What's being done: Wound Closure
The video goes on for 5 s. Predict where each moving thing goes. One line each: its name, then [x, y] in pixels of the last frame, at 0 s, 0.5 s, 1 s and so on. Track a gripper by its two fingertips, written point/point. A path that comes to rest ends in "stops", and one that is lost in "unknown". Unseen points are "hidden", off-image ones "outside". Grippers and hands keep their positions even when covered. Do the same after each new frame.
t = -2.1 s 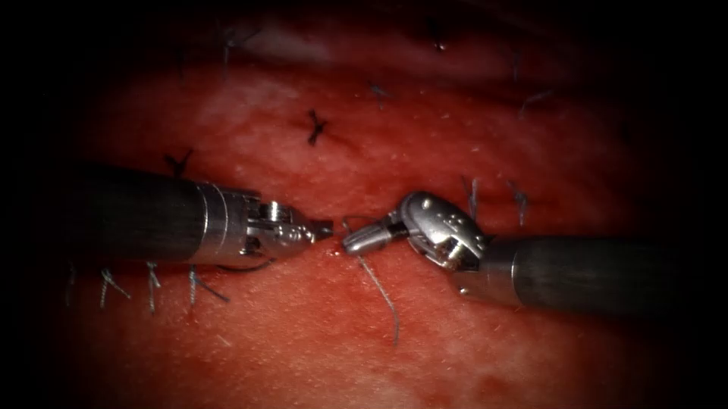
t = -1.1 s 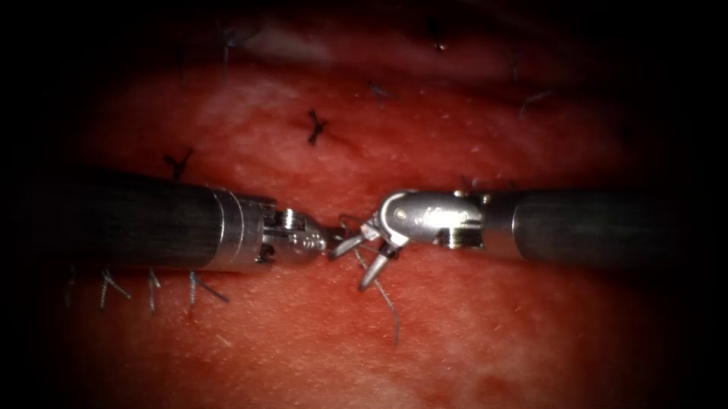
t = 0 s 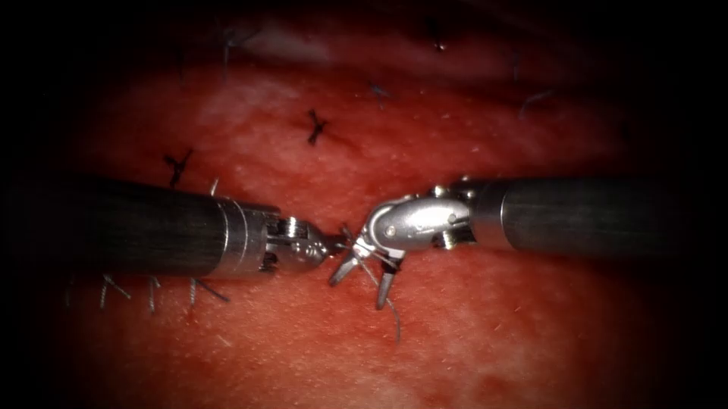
curved suture needle: [246, 233] [248, 233] [245, 237] [245, 237] [254, 252] [279, 296] [307, 347] [318, 360] [322, 362] [243, 339] [185, 292]
long grey suture thread: [365, 264] [367, 266] [369, 268] [366, 268] [357, 270] [358, 279] [363, 290] [364, 290] [360, 288] [354, 269] [355, 250]
short grey suture tail: [392, 307] [391, 305] [389, 307] [383, 305] [369, 261] [358, 230] [349, 206] [346, 195] [346, 191] [360, 185] [375, 184]
left gripper: [347, 239]/[347, 247] [349, 245]/[349, 253] [346, 246]/[346, 254] [343, 248]/[343, 257] [347, 290]/[346, 299] [360, 343]/[359, 351] [374, 396]/[374, 404] outside outside [333, 347]/[336, 356] [327, 302]/[328, 312]
right gripper: [331, 284]/[379, 308] [348, 285]/[398, 302] [353, 301]/[402, 315] [374, 310]/[390, 314] [361, 270]/[369, 272] [349, 233]/[357, 236] [339, 200]/[347, 203] [337, 189]/[344, 194] [333, 174]/[344, 189] [367, 153]/[379, 191] [414, 162]/[418, 209]

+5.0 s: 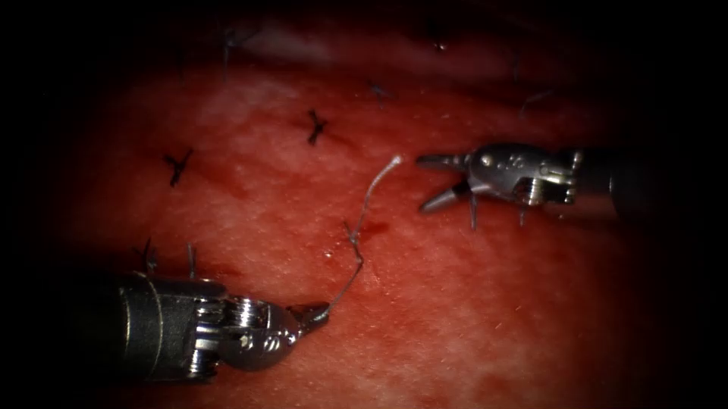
curved suture needle: [184, 295] [194, 251] [204, 207] [214, 194] [228, 207] [235, 225] [240, 223] [252, 214] [253, 208] [240, 209] [237, 211]
long grey suture thread: [355, 251] [352, 229] [348, 207] [352, 205] [355, 211] [356, 217] [360, 218] [366, 217] [367, 215] [359, 214] [355, 216]
short grey suture tail: [375, 184] [376, 185] [378, 185] [379, 184] [379, 185] [380, 186] [381, 187] [382, 190] [378, 189] [368, 183] [358, 183]
left gripper: [328, 306]/[329, 316] [314, 256]/[315, 265] [301, 206]/[301, 215] [314, 193]/[315, 202] [334, 207]/[334, 215] [343, 224]/[344, 232] [349, 222]/[350, 230] [363, 213]/[364, 222] [364, 208]/[365, 216] [345, 212]/[347, 220] [337, 220]/[338, 229]
right gripper: [416, 161]/[420, 210] [387, 168]/[388, 196] [358, 175]/[357, 183] [349, 193]/[347, 201] [334, 199]/[331, 207] [340, 190]/[323, 205] [360, 187]/[334, 206] [371, 196]/[351, 208] [373, 197]/[356, 204] [357, 187]/[340, 192] [345, 182]/[334, 186]

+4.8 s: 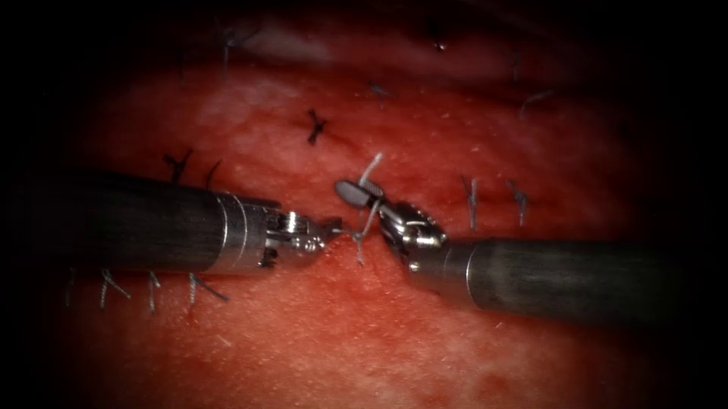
curved suture needle: [241, 212] [230, 207] [218, 162] [211, 118] [211, 97] [210, 93] [202, 98] [205, 123] [218, 139] [225, 145] [230, 148]
long grey suture thread: [357, 216] [350, 217] [336, 209] [325, 197] [327, 195] [333, 191] [331, 194] [345, 199] [352, 211] [363, 207] [374, 198]
short grey suture tail: [364, 182] [346, 186] [343, 228] [343, 264] [352, 275] [371, 277] [369, 282] [379, 287] stops
left gripper: [341, 222]/[342, 231] [329, 216]/[330, 225] [311, 169]/[311, 178] [297, 122]/[295, 132] [296, 101]/[295, 111] [297, 95]/[296, 105] [291, 100]/[290, 110] [295, 122]/[295, 131] [310, 139]/[310, 148] [318, 144]/[318, 153] [325, 146]/[325, 156]
right gripper: [349, 182]/[336, 185] [338, 183]/[332, 187] [337, 227]/[332, 233] [341, 265]/[336, 273] [349, 277]/[344, 285] [370, 275]/[365, 284] [374, 274]/[365, 291] [391, 248]/[365, 295] [348, 192]/[322, 237] [360, 182]/[334, 227] [387, 184]/[360, 229]

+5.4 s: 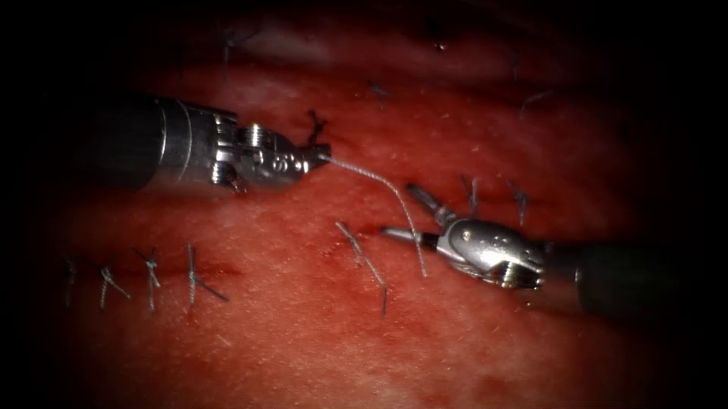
curved suture needle: [234, 151] [273, 170] [289, 179] stops
long grey suture thread: [383, 191] [409, 168] [419, 159] stops
short grey suture tail: [381, 287] [381, 287] [381, 287] [381, 287] [381, 287] [381, 287] [367, 283] [357, 277] [353, 273] [351, 276] [351, 283]
left gripper: [330, 148]/[330, 158] [344, 136]/[353, 207] [331, 180]/[345, 264] [338, 256]/[359, 319] [365, 283]/[387, 337] [390, 287]/[403, 317] [373, 279]/[380, 293] [360, 271]/[365, 281] [355, 269]/[360, 278] [354, 275]/[358, 284] [355, 281]/[359, 290]
right gripper: [408, 185]/[381, 231] [481, 185]/[457, 237] [506, 197]/[478, 244] [493, 205]/[464, 249] [478, 205]/[450, 251] [473, 204]/[446, 251] [468, 206]/[440, 252] [410, 222]/[393, 271] [340, 226]/[334, 276] [307, 232]/[302, 282] [298, 259]/[298, 276]

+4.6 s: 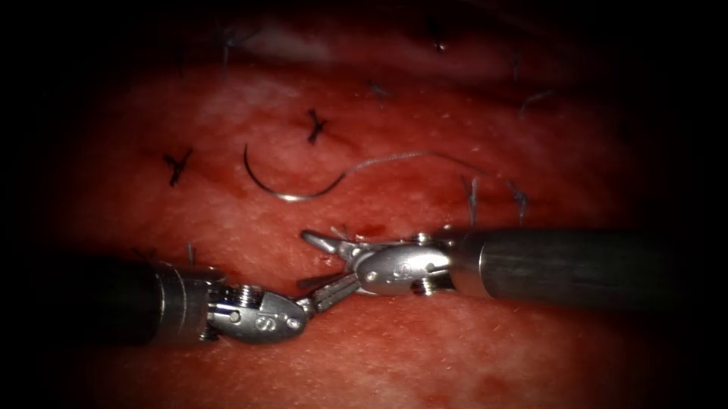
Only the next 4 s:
short grey suture tail: [351, 277] [351, 284] [314, 289] [298, 296] [297, 298] [298, 293] stops
left gripper: [354, 276]/[358, 285] [355, 282]/[359, 291] [321, 299]/[326, 310] [280, 313]/[289, 338] [235, 320]/[250, 368] [296, 271]/[304, 334] [276, 225]/[281, 290] [280, 216]/[284, 285] [280, 218]/[284, 287]
right gripper: [301, 234]/[297, 284] [297, 266]/[298, 274] [374, 244]/[363, 296] [404, 245]/[388, 298] [403, 244]/[386, 297] [407, 212]/[398, 270] [439, 197]/[432, 254] stops

